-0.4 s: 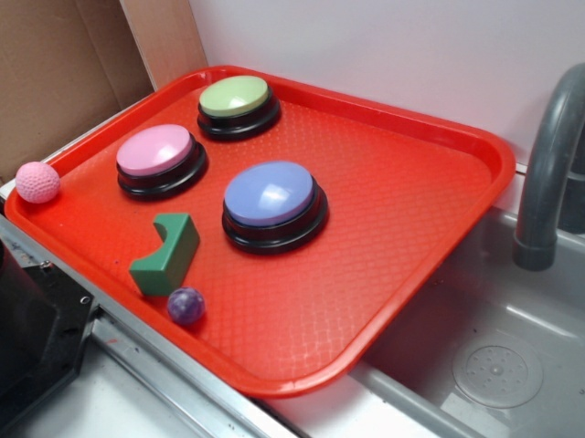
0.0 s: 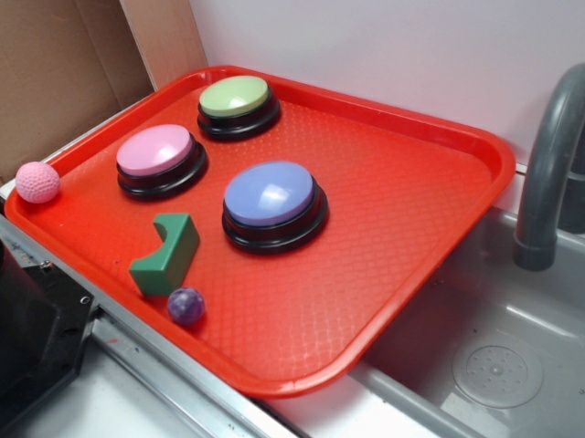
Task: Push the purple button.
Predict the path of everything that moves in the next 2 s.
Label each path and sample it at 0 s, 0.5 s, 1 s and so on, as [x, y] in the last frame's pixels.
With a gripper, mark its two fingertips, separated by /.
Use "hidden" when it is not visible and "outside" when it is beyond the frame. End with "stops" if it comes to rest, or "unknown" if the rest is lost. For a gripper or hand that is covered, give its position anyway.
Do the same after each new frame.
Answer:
robot's right gripper: outside [192, 74]/[231, 111] [260, 151]/[289, 192] [259, 163]/[288, 202] [220, 75]/[248, 113]

